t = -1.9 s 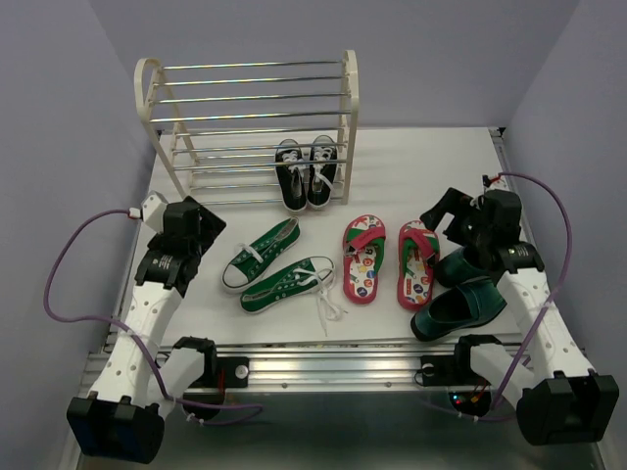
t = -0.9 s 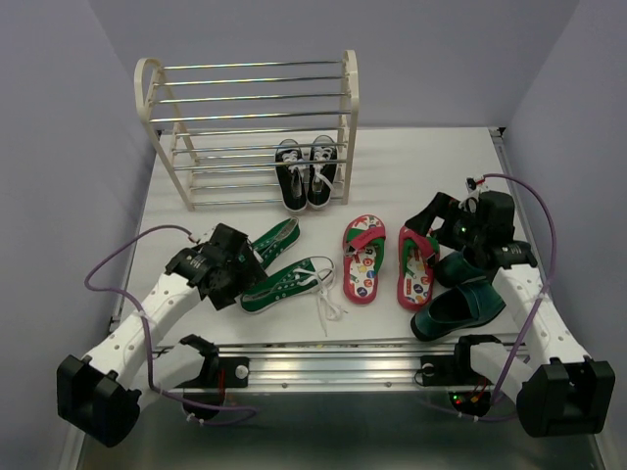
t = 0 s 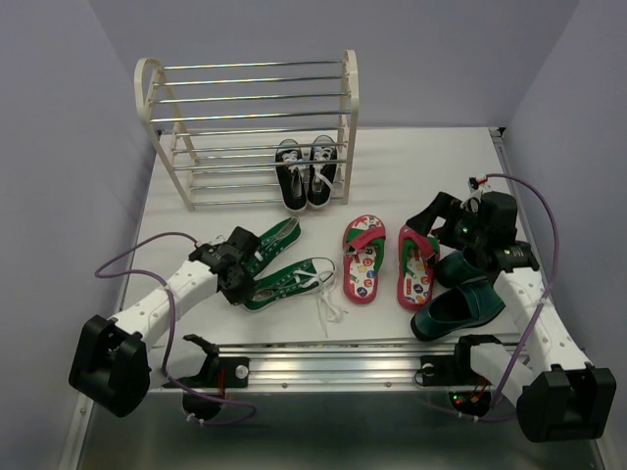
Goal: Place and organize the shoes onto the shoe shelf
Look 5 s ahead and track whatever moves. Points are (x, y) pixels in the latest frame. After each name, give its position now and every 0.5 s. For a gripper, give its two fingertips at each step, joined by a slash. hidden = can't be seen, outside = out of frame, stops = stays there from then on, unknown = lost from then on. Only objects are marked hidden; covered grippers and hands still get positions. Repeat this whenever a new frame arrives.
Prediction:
green canvas sneaker: (289, 284) (301, 268) (299, 241) (266, 223) (234, 213) (242, 210) (249, 188) (259, 169) (265, 171) stops
robot's left gripper: (248, 299)/(248, 299) (268, 281)/(269, 281) (263, 265)/(264, 264) (235, 249)/(236, 247) (213, 251)/(213, 249) (225, 246)/(225, 244) (239, 220)/(239, 218) (257, 200)/(256, 198) (262, 201)/(262, 199) (268, 204)/(264, 187) (262, 198)/(261, 194)

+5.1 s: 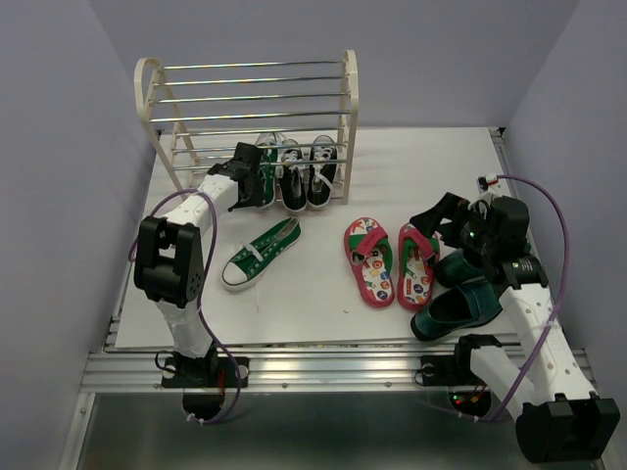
green canvas sneaker: (261, 255) (261, 255) (261, 255) (261, 255) (261, 255) (261, 255) (261, 255) (261, 255) (282, 247) (284, 249) (280, 257)
robot's left gripper: (261, 196)/(261, 196) (251, 198)/(251, 198) (251, 198)/(251, 198) (264, 197)/(264, 195) (263, 205)/(263, 187) (271, 217)/(281, 188) (288, 221)/(306, 195) (290, 227)/(305, 213) (312, 221)/(312, 221) (332, 253)/(332, 253) (285, 285)/(307, 288)

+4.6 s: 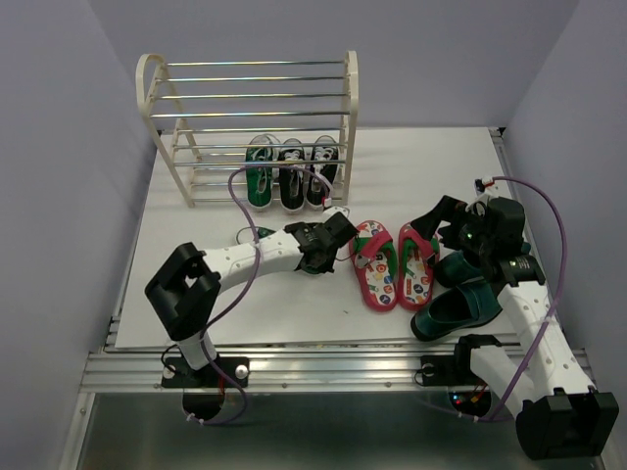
green canvas sneaker: (282, 251) (279, 259) (275, 268) (274, 272) (276, 271) (281, 262) (261, 243) (244, 218) (232, 203) (232, 208) (232, 213)
robot's left gripper: (319, 265)/(319, 265) (273, 293)/(306, 294) (257, 321)/(288, 306) (271, 304)/(301, 289) (278, 300)/(307, 287) (284, 293)/(284, 293) (255, 274)/(255, 274) (236, 246)/(236, 246) (214, 230)/(214, 230) (219, 241)/(219, 241) (226, 247)/(226, 247)
robot's right gripper: (411, 222)/(436, 229) (410, 223)/(435, 230) (406, 225)/(430, 232) (405, 225)/(428, 232) (405, 225)/(428, 232) (406, 225)/(429, 232) (406, 225)/(430, 232) (407, 225)/(431, 232) (406, 225)/(430, 233) (390, 229)/(414, 231) (345, 157)/(371, 141)

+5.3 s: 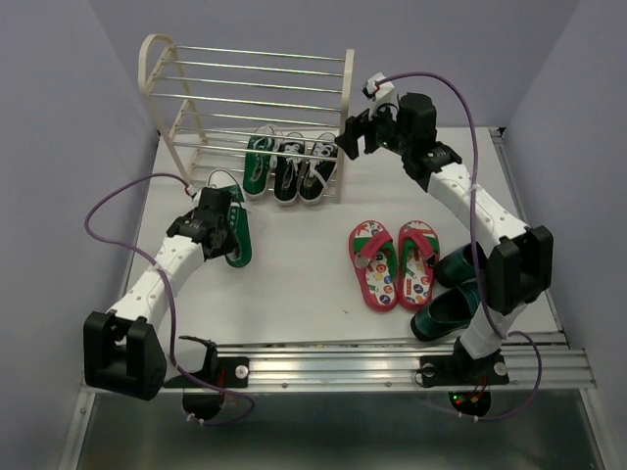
green canvas sneaker: (261, 162) (261, 162) (267, 168) (284, 175) (284, 176) (287, 177) (293, 173) (295, 172) (295, 172) (297, 170) (299, 168)
green canvas sneaker: (231, 218) (230, 213) (235, 222) (240, 228) (249, 204) (253, 178) (257, 172) (260, 177) (261, 178) (265, 166) (268, 160)
black canvas sneaker: (289, 168) (289, 168) (297, 176) (315, 181) (315, 183) (318, 184) (322, 183) (322, 183) (322, 183) (325, 181) (326, 179)
black canvas sneaker: (318, 168) (318, 168) (327, 177) (347, 180) (346, 182) (349, 184) (352, 185) stops
cream and chrome shoe shelf: (253, 119) (253, 119) (263, 125) (284, 132) (283, 133) (286, 133) (293, 130) (295, 128) (295, 128) (298, 125) (300, 123)
robot's left gripper: (225, 249)/(225, 249) (224, 244)/(224, 244) (225, 252)/(225, 252) (230, 262)/(230, 262) (240, 225)/(240, 225) (239, 203)/(239, 203) (244, 190)/(251, 190) (230, 200)/(260, 196) (239, 220)/(258, 217) (255, 192)/(255, 192) (254, 189)/(254, 189)
robot's right gripper: (334, 139)/(356, 122) (332, 128)/(337, 124) (340, 142)/(344, 137) (366, 139)/(370, 134) (366, 143)/(369, 139) (368, 149)/(371, 144) (369, 152)/(372, 147) stops

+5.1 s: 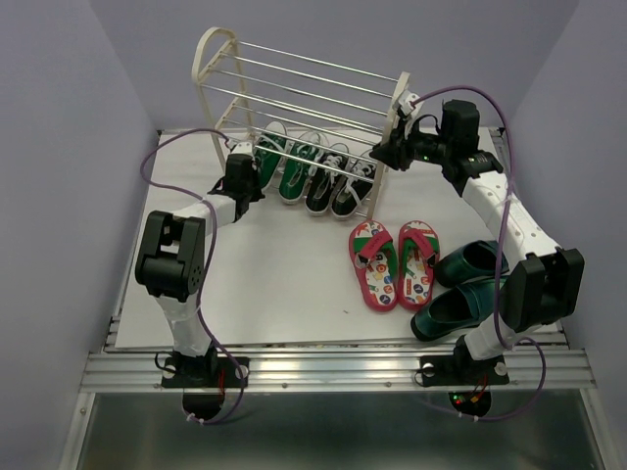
green canvas sneaker: (300, 167) (300, 167) (300, 167) (300, 167) (284, 179) stops
green canvas sneaker: (268, 159) (268, 157) (268, 157) (267, 158) (247, 178) stops
black canvas sneaker: (326, 179) (326, 179) (327, 179) (327, 178) (314, 183) stops
black canvas sneaker: (355, 185) (355, 185) (355, 184) (356, 183) (345, 181) (342, 176) stops
cream and chrome shoe shelf: (301, 122) (301, 122) (301, 122) (300, 122) (281, 135) stops
red patterned flip-flop: (374, 265) (374, 265) (374, 265) (374, 265) (374, 265) (374, 265) (374, 265) (371, 265) (367, 264) (294, 283) (275, 279)
red patterned flip-flop: (417, 265) (417, 265) (417, 265) (417, 265) (417, 265) (417, 265) (417, 265) (413, 265) (406, 264) (333, 279) (314, 277)
robot's left gripper: (255, 190)/(255, 190) (229, 187)/(259, 181) (189, 124)/(221, 115) (208, 112)/(208, 112) (183, 150)/(186, 149) (158, 148)/(192, 134) (194, 185)/(225, 169) (246, 239)/(274, 227) (254, 245)/(281, 233) (233, 242)/(264, 232) (223, 255)/(254, 244)
robot's right gripper: (370, 155)/(372, 151) (372, 157)/(374, 152) (373, 157)/(375, 153) (374, 153)/(376, 149) (369, 144)/(371, 139) (371, 151)/(389, 129) (394, 198)/(425, 194) (391, 258)/(419, 261) (385, 261)/(387, 261) (314, 278)/(314, 278) (267, 261)/(301, 261)

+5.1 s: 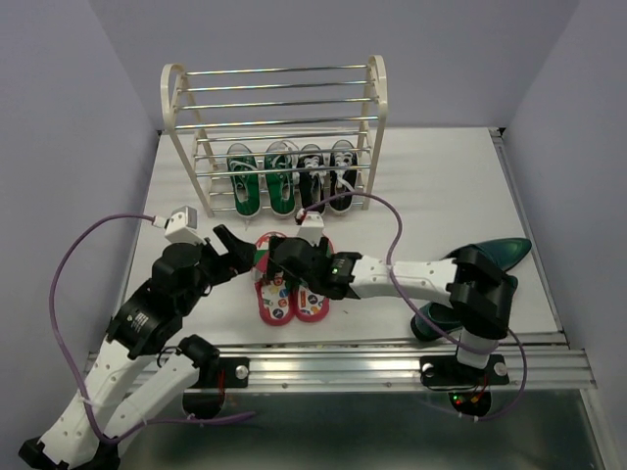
red patterned flip-flop: (312, 276) (312, 275) (312, 275) (313, 276) (310, 257) (304, 210) (316, 186) (329, 162) (334, 142) (335, 132) (340, 137)
robot's left gripper: (225, 256)/(255, 246) (278, 273)/(306, 269) (311, 273)/(343, 271) (326, 276)/(328, 276) (326, 257)/(326, 257) (325, 207)/(325, 207) (336, 175)/(336, 175) (349, 148)/(349, 148) (350, 140)/(350, 140) (353, 130)/(353, 130) (345, 121)/(371, 139)
robot's right gripper: (269, 263)/(303, 262) (380, 240)/(410, 253) (388, 250)/(422, 259) (390, 247)/(424, 255) (396, 243)/(430, 251) (400, 240)/(435, 248) (406, 233)/(442, 240) (411, 226)/(448, 233) (413, 226)/(451, 232) stops

